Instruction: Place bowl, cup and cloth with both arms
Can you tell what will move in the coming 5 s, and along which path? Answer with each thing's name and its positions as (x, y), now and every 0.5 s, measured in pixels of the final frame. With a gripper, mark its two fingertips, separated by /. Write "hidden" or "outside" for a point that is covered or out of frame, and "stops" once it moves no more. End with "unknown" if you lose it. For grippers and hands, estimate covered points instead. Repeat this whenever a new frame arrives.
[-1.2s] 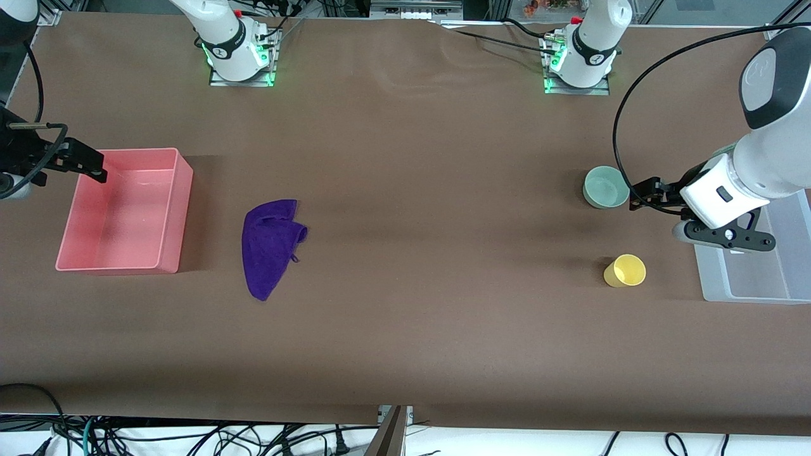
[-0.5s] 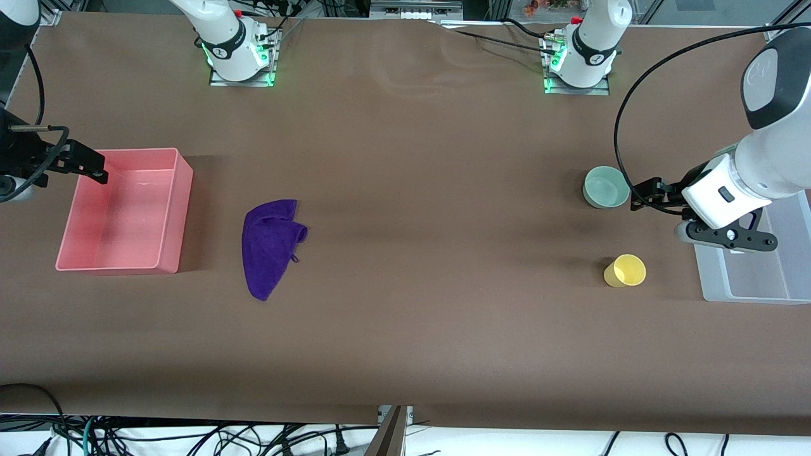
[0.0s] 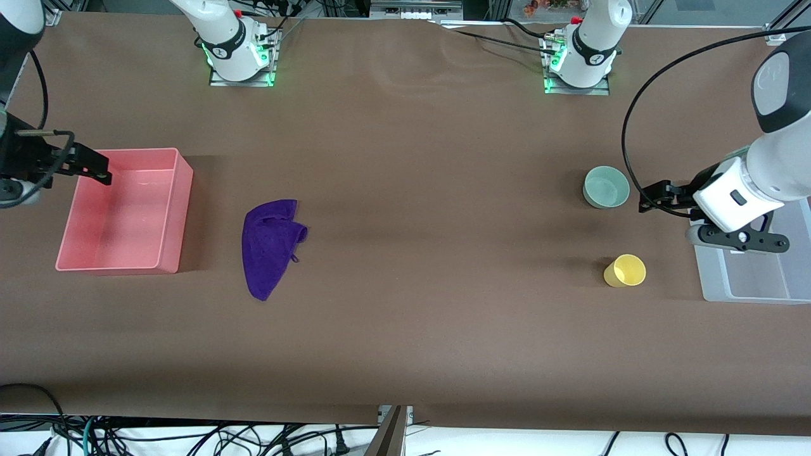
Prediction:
purple cloth: (270, 244) (270, 244) (270, 244) (270, 244) (270, 244) (251, 240) (195, 225) (139, 211) (105, 201) (130, 205) (141, 209)
pale green bowl: (606, 187) (606, 187) (606, 187) (606, 187) (607, 188) (624, 195) (666, 211) (709, 228) (741, 239) (741, 239) hidden
robot's left gripper: (642, 207)/(689, 213) (646, 204)/(691, 209) (622, 186)/(656, 201) (605, 186)/(631, 205) (613, 200)/(622, 208) (629, 206)/(630, 207) (723, 206)/(724, 207) (773, 245)/(774, 246) (757, 250)/(769, 260) (729, 249)/(767, 269) (656, 270)/(689, 278)
robot's right gripper: (53, 183)/(107, 180) (111, 208)/(158, 203) (192, 236)/(230, 230) (231, 252)/(264, 246) (244, 243)/(273, 237) (258, 241)/(264, 240) (242, 238)/(245, 237) (130, 208)/(134, 206) (84, 191)/(88, 189) (100, 198)/(113, 192) (57, 207)/(97, 191)

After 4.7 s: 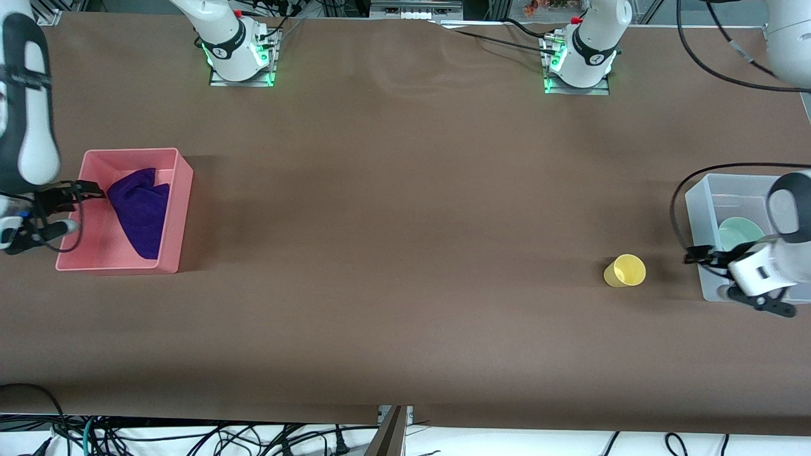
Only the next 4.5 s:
yellow cup: (625, 271) (625, 271) (627, 272) (628, 274) (691, 262) (754, 231) (749, 233) stops
robot's left gripper: (688, 259)/(726, 271) (642, 273)/(674, 280) (633, 273)/(660, 279) (641, 275)/(644, 276) (705, 268)/(706, 268) (781, 233)/(782, 233) (764, 234)/(772, 237) (750, 224)/(788, 241) (691, 199)/(739, 213) (665, 156)/(718, 161)
robot's right gripper: (76, 207)/(102, 195) (77, 192)/(123, 179) (44, 175)/(99, 164) (50, 171)/(107, 161) stops

